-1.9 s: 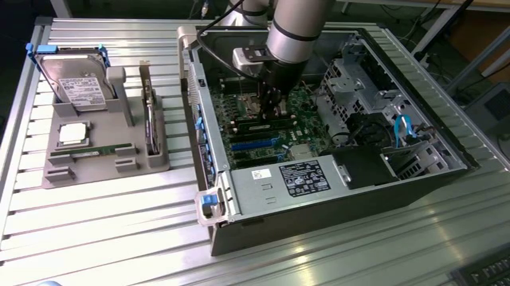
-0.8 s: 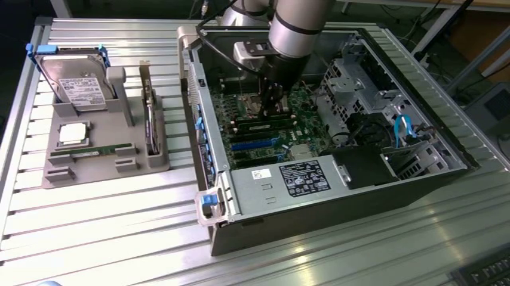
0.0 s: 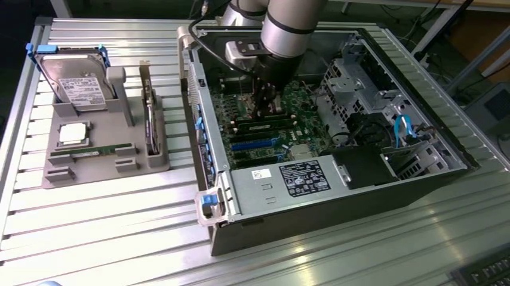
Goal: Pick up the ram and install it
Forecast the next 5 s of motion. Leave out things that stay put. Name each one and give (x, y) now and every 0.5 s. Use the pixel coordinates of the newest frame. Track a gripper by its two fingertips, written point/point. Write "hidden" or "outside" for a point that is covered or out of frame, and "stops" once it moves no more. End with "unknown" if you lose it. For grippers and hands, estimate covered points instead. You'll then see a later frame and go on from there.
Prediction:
black robot gripper: (258, 118)/(258, 116) (258, 119)/(258, 117) (257, 120)/(257, 118) (257, 121)/(257, 118) (257, 121)/(257, 118) (257, 121)/(257, 118) (257, 121)/(257, 118) (257, 119)/(257, 116) (258, 116)/(258, 114) (258, 114)/(258, 111) (265, 110)/(265, 107)

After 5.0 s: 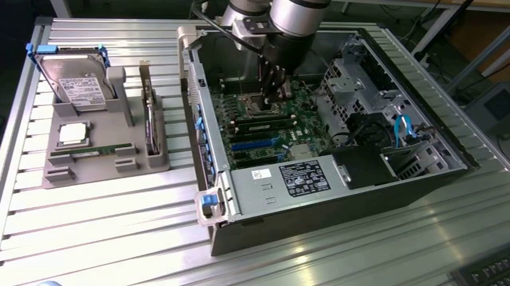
black robot gripper: (265, 110)/(265, 107) (273, 108)/(273, 106) (279, 106)/(279, 104) stops

